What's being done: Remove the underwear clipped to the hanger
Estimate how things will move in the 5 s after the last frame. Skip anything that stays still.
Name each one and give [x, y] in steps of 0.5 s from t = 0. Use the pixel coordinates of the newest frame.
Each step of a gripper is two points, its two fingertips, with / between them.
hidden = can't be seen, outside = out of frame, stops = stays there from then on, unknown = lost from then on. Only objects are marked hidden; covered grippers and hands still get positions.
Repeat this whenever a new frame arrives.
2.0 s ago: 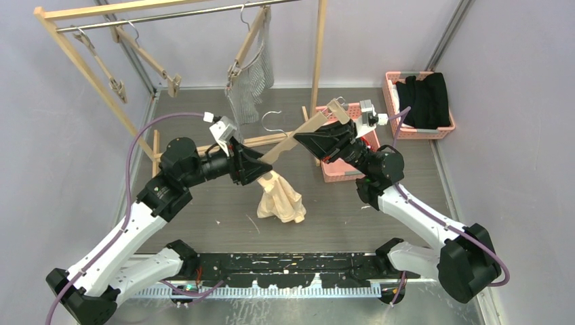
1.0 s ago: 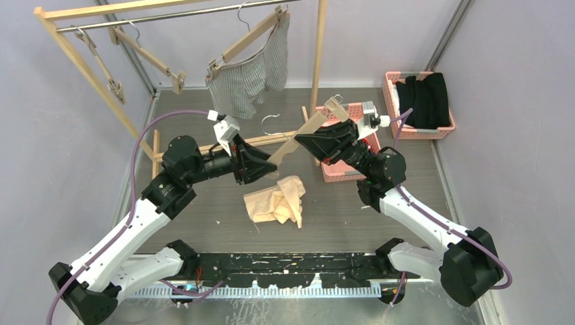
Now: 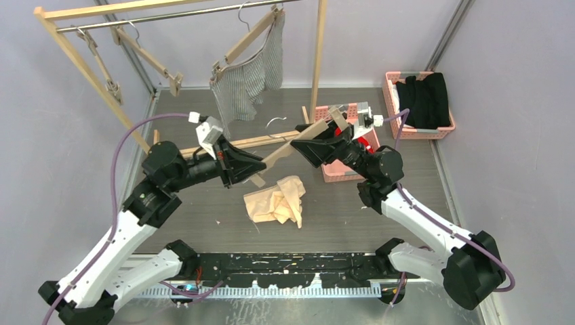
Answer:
wooden clip hanger: [295, 144] [289, 147] [291, 143] [289, 140] [280, 142] [275, 143] [275, 142] [273, 142] [275, 158] [277, 174] [278, 178]
robot's left gripper: [264, 161]/[265, 163] [251, 161]/[251, 162] [266, 167]/[267, 168] [262, 172]/[265, 180] [272, 165]/[276, 174] [277, 162]/[280, 172] [284, 163]/[287, 172] [273, 164]/[276, 173] [267, 168]/[272, 177] [237, 169]/[244, 176] [234, 176]/[242, 180]
robot's right gripper: [292, 140]/[297, 126] [292, 131]/[292, 131] [290, 132]/[290, 132] [291, 126]/[291, 126] [281, 131]/[281, 131] [275, 130]/[275, 130] [272, 129]/[272, 129] [271, 130]/[271, 130] [265, 130]/[265, 130] [279, 118]/[287, 113] [290, 184]/[300, 176]

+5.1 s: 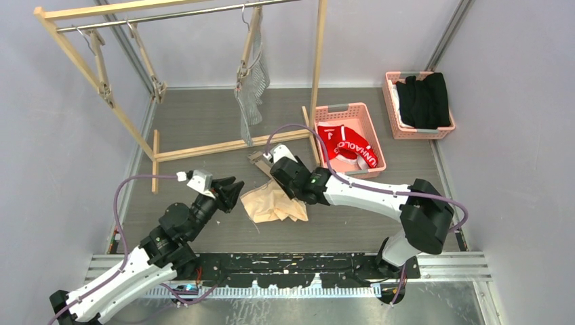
wooden clip hanger: [278, 178] [278, 178] [278, 178] [278, 178] [279, 177] [281, 177] [295, 160] [303, 149] [295, 149] [292, 146] [289, 146]
robot's left gripper: [236, 177]/[243, 181] [238, 180]/[244, 183] [240, 182]/[247, 185] [240, 183]/[247, 185] [241, 182]/[247, 185] [240, 182]/[246, 184] [243, 184]/[249, 187] [257, 181]/[266, 188] [285, 165]/[294, 182] [285, 160]/[295, 174] [288, 163]/[296, 172]
robot's right gripper: [292, 185]/[302, 177] [271, 166]/[281, 158] [263, 162]/[273, 154] [261, 175]/[272, 165] [261, 172]/[270, 164] [266, 169]/[271, 165] [282, 158]/[289, 155] [300, 129]/[308, 128] [292, 128]/[300, 127] [289, 128]/[297, 127] [284, 130]/[292, 128]

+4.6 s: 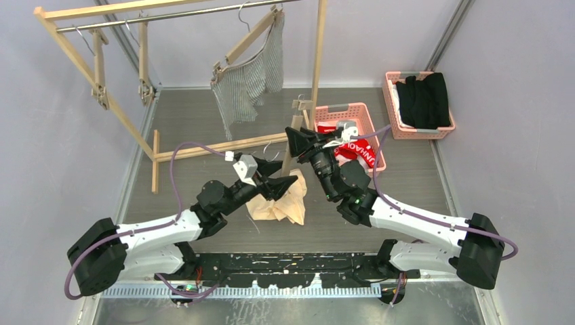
beige underwear: [278, 198] [278, 198] [278, 198] [278, 198] [278, 198] [278, 198] [278, 198] [273, 200] [308, 176] [340, 153] [370, 139]
wooden clip hanger: [291, 145] [288, 146] [288, 146] [286, 153] [229, 140] [196, 123] [168, 130] [147, 114] [163, 95] [178, 74] [182, 51]
robot's left gripper: [287, 162]/[297, 175] [288, 163]/[294, 170] [286, 161]/[288, 164] [276, 166]/[278, 169] [221, 167]/[225, 169] [182, 150]/[186, 152] [164, 157]/[168, 158] [144, 145]/[149, 145] [181, 116]/[185, 118] [173, 102]/[178, 102] [178, 71]/[181, 71]
robot's right gripper: [288, 127]/[296, 126] [284, 129]/[292, 128] [285, 129]/[293, 127] [284, 129]/[312, 122] [300, 142]/[328, 135] [283, 158]/[310, 146] [275, 213]/[295, 198] [284, 218]/[284, 218] [312, 167]/[312, 167] [352, 145]/[352, 145] [376, 124]/[376, 124]

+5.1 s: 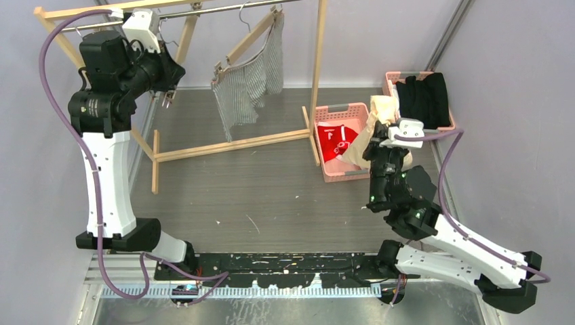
beige underwear: [375, 137] [363, 126] [362, 125] [358, 126] [348, 148] [343, 158] stops
grey striped underwear: [248, 79] [251, 79] [250, 79] [250, 78] [249, 78] [248, 78] [248, 78] [249, 78] [249, 78] [251, 75] [251, 66]
wooden clip hanger: [182, 48] [181, 38] [181, 36] [180, 35] [170, 44] [164, 50] [158, 53] [152, 54] [151, 57] [154, 60] [158, 58]
robot's left gripper: [179, 69]/[182, 69] [178, 58]/[181, 58] [180, 59]/[183, 59] [177, 57]/[184, 57] [159, 57]/[178, 58] [141, 53]/[165, 55] [146, 47]/[164, 49] [220, 41]/[238, 49] [221, 39]/[240, 47] [234, 49]/[244, 54] [239, 49]/[242, 50]
robot's right gripper: [378, 121]/[378, 121] [375, 112]/[375, 112] [380, 108]/[381, 108] [369, 109]/[369, 109] [344, 118]/[366, 118] [343, 121]/[371, 122] [346, 120]/[373, 120] [347, 123]/[373, 124] [346, 126]/[372, 126] stops

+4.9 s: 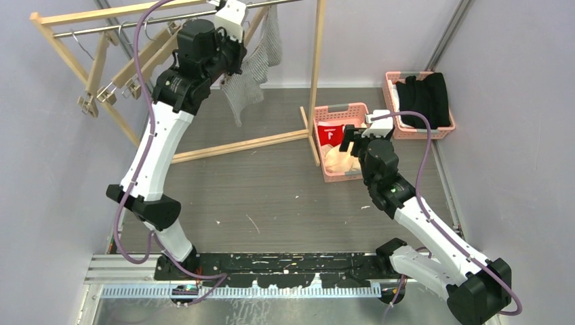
grey striped underwear: [252, 66] [249, 63] [244, 79] [248, 121] [266, 169] [279, 181] [286, 179] [288, 177] [273, 184] [234, 203] [278, 200]
wooden clip hanger: [248, 36] [241, 35] [240, 50] [251, 95] [267, 143] [275, 154] [278, 153] [278, 152] [279, 150] [279, 147] [286, 130]
robot's left gripper: [241, 49]/[244, 50] [232, 44]/[235, 45] [224, 67]/[227, 68] [236, 131]/[238, 132] [250, 166]/[251, 168] [259, 164]/[260, 166] [262, 165]/[262, 167] [263, 165]/[264, 167] [263, 165]/[264, 167] [264, 161]/[265, 163] [271, 146]/[272, 148]
robot's right gripper: [346, 129]/[372, 129] [344, 130]/[369, 130] [342, 132]/[366, 131] [322, 128]/[349, 122] [313, 128]/[329, 105] [309, 147]/[314, 119] [308, 144]/[311, 119] [308, 141]/[309, 131] [309, 128]/[310, 126] [311, 132]/[322, 109] [313, 127]/[317, 112]

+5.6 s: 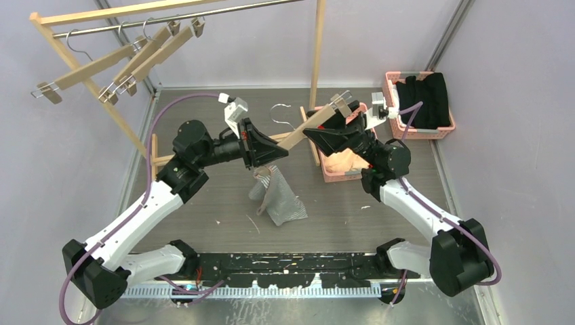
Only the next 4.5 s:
grey striped underwear: [278, 197] [290, 197] [291, 189] [293, 190] [293, 192] [294, 198] [295, 203] stops
wooden clip hanger: [302, 132] [305, 130] [307, 130] [311, 128] [311, 128] [311, 128] [312, 128] [311, 129] [313, 128] [291, 104]
robot's left gripper: [287, 148]/[287, 150] [291, 146]/[292, 149] [273, 138]/[285, 153] [277, 153]/[279, 156] [268, 143]/[277, 157] [275, 146]/[281, 155] [275, 142]/[285, 159] [282, 140]/[289, 151] [293, 150]/[293, 152] [272, 136]/[274, 137]
robot's right gripper: [305, 128]/[308, 112] [305, 118]/[306, 116] [309, 116]/[310, 113] [313, 115]/[314, 112] [311, 117]/[312, 114] [310, 118]/[311, 115] [310, 118]/[311, 116] [309, 120]/[309, 117] [309, 119]/[310, 116] [301, 132]/[311, 111]

